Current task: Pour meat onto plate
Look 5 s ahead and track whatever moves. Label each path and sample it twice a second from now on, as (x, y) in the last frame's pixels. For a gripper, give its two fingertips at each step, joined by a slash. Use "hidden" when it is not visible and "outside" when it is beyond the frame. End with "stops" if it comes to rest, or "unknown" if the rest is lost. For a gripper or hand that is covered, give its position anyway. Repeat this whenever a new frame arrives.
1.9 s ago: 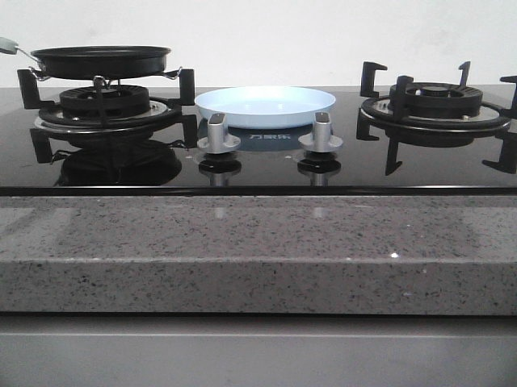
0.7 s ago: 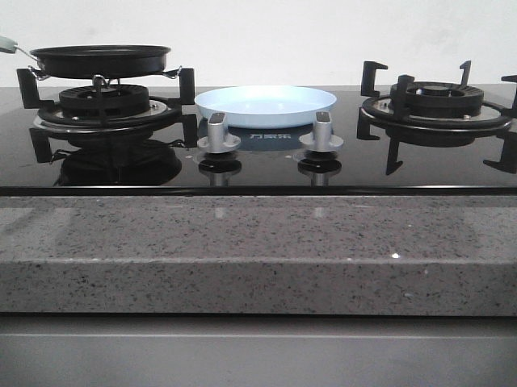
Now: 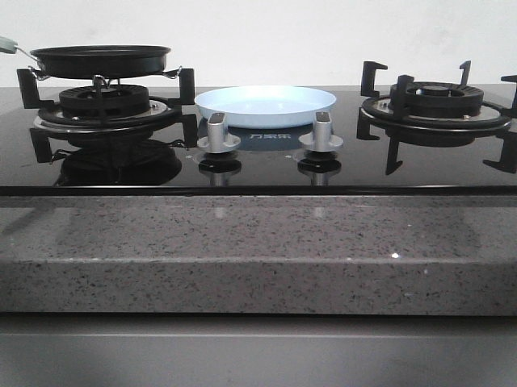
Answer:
light blue plate: (266, 106) (266, 106) (266, 106) (266, 106) (266, 106) (266, 106) (264, 108) (266, 89) (272, 63) (271, 85) (271, 107)
robot's right gripper: outside outside outside (417, 2)/(453, 8) (347, 49)/(373, 53) (317, 85)/(339, 88) (316, 99)/(326, 101) (318, 90)/(320, 90) (338, 26)/(340, 27) (346, 91)/(348, 91) (345, 90)/(347, 91)

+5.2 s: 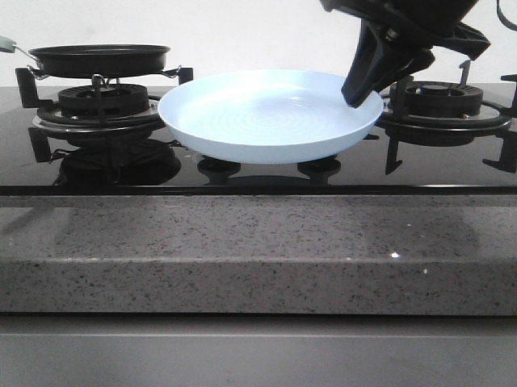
black frying pan: (99, 61) (99, 61) (99, 61) (99, 61) (99, 60) (102, 57) (127, 41) (166, 18) (204, 6) (237, 26) (241, 17)
brown meat pieces: hidden hidden hidden hidden hidden (99, 53) hidden hidden hidden (241, 57) (259, 99)

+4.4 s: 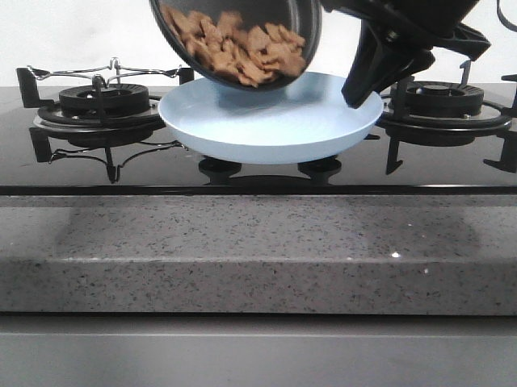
light blue plate: (271, 116) (271, 116) (271, 116) (271, 116) (271, 116) (271, 116) (271, 116) (271, 116) (271, 116) (271, 116) (279, 75)
black frying pan: (236, 28) (243, 18) (234, 12) (161, 7) (102, 8) (102, 34) (103, 60) stops
brown meat pieces: (237, 48) (259, 95) (261, 114) (261, 114) (261, 114) (261, 114) (261, 114) (261, 114) (261, 114) (261, 114) (271, 73)

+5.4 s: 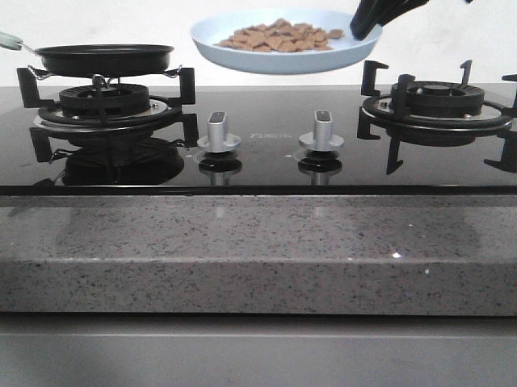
light blue plate: (286, 41) (271, 95) (268, 113) stops
brown meat pieces: (279, 39) (265, 94) (267, 110) stops
robot's right gripper: (352, 25)/(354, 26) (326, 81)/(327, 81) (320, 67)/(342, 74) outside outside outside outside outside outside outside outside

